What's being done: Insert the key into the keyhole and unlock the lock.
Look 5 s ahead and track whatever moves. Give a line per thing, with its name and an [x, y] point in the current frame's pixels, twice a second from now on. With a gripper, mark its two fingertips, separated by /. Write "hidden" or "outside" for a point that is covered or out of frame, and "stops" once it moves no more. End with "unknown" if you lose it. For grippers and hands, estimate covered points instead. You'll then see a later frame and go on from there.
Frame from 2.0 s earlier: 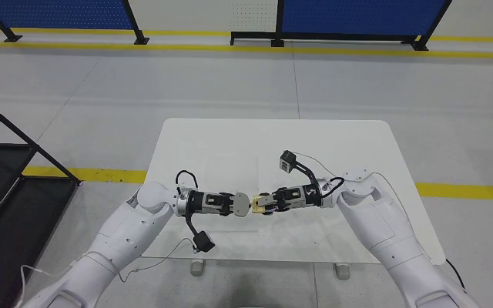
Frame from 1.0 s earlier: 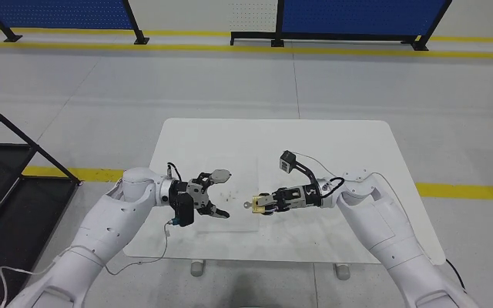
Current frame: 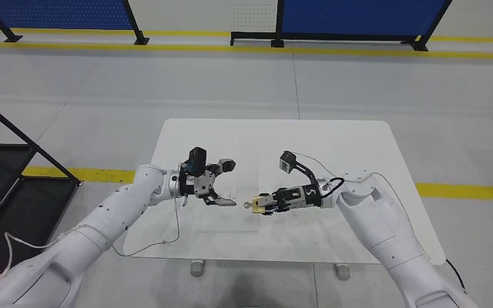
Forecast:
robot's left gripper: [235, 161]/[234, 207] [247, 167]/[246, 195] [245, 165]/[245, 191] [245, 164]/[245, 180] [244, 189]/[243, 187] [245, 193]/[237, 192] [245, 198]/[234, 194] [245, 202]/[237, 194] [245, 204]/[242, 199] [247, 206]/[247, 204] [249, 205]/[249, 205]

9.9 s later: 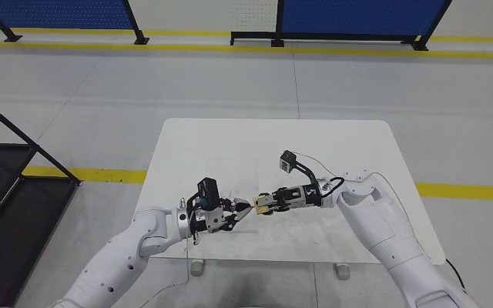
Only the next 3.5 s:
brass padlock: [263, 204] [263, 204] [263, 204] [265, 200] [270, 190] [277, 182] stops
small silver key: [253, 206] [253, 206] [253, 206] [254, 202] [261, 191] [271, 182] stops
robot's left gripper: [252, 207]/[252, 208] [250, 201]/[253, 210] [198, 166]/[220, 205] [178, 160]/[203, 194] stops
robot's right gripper: [256, 204]/[256, 205] [256, 204]/[256, 205] [256, 204]/[256, 205] [256, 204]/[256, 205] [265, 183]/[265, 184] [272, 180]/[272, 181] [273, 184]/[274, 185] [265, 172]/[287, 185]

